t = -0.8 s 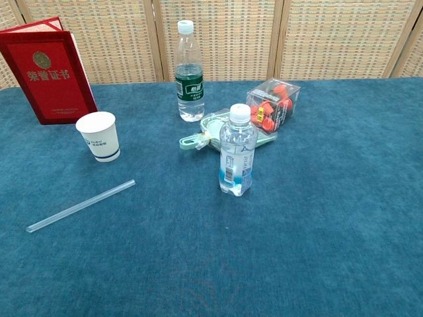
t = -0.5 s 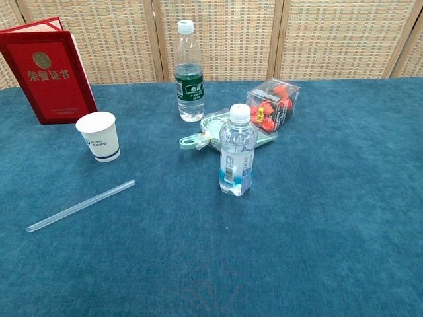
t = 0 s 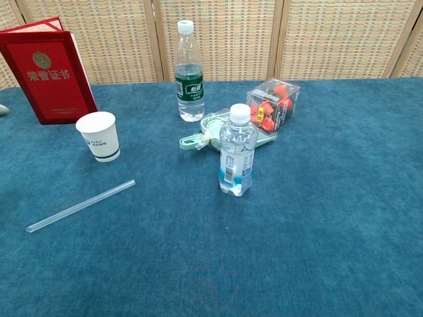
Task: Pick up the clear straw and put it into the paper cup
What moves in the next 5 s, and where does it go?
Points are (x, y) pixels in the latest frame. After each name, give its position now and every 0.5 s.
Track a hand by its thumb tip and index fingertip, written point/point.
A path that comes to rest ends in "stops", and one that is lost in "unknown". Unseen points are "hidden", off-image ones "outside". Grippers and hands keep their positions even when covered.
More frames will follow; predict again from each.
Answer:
clear straw: (81, 205) (81, 205) (81, 205) (85, 199) (85, 201) (85, 201) (85, 201) (85, 201) (85, 201) (84, 202) (90, 178)
five-fingered robot hand: outside (54, 155)/(100, 131) (105, 172)/(143, 152) (118, 192)/(158, 172) (109, 190)/(151, 161) (119, 188)/(139, 182) (128, 205)/(143, 192) (127, 203)/(139, 192) (126, 204)/(136, 196) (126, 206)/(132, 199) (132, 182)/(136, 178)

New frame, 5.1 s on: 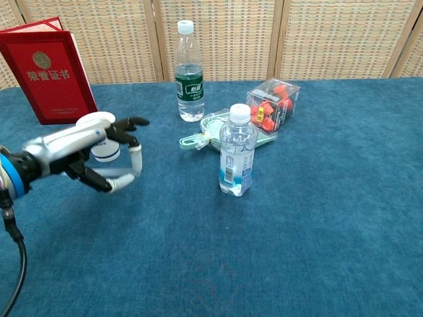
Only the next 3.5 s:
clear straw: (92, 172) (89, 75) (76, 59) (83, 84) (94, 105) (104, 112) stops
five-fingered robot hand: (133, 176)/(137, 172) (94, 37)/(100, 29) (63, 9)/(64, 4) (76, 40)/(76, 35) (86, 61)/(83, 50) (87, 62)/(80, 35) (57, 96)/(60, 25) outside

